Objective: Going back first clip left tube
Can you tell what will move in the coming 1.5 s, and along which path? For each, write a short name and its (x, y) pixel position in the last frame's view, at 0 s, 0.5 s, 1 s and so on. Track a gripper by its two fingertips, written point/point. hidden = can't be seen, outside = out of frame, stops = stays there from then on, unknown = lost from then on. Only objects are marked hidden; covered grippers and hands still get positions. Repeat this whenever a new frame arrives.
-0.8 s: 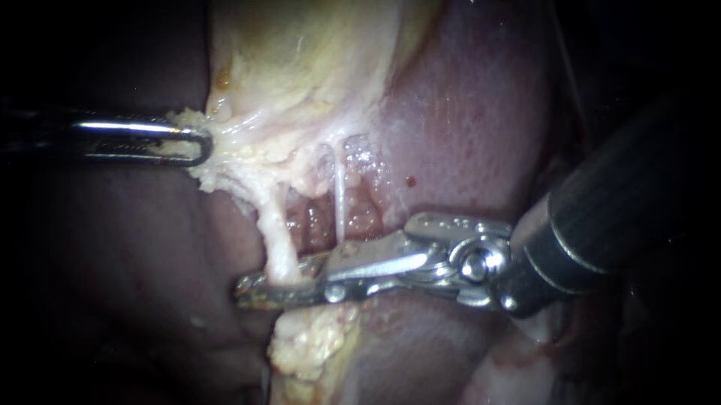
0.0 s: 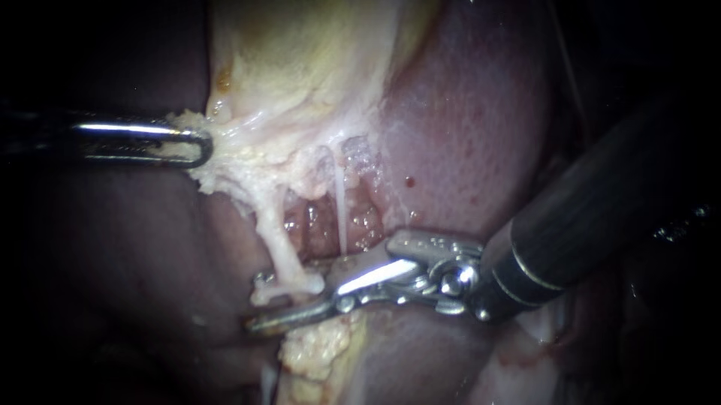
left gripper: (211, 144)/(208, 153) (210, 145)/(208, 154) (210, 146)/(207, 155) (228, 155)/(225, 164)
right gripper: (256, 279)/(247, 326) (288, 258)/(272, 309) (353, 224)/(346, 286) (403, 202)/(406, 270)

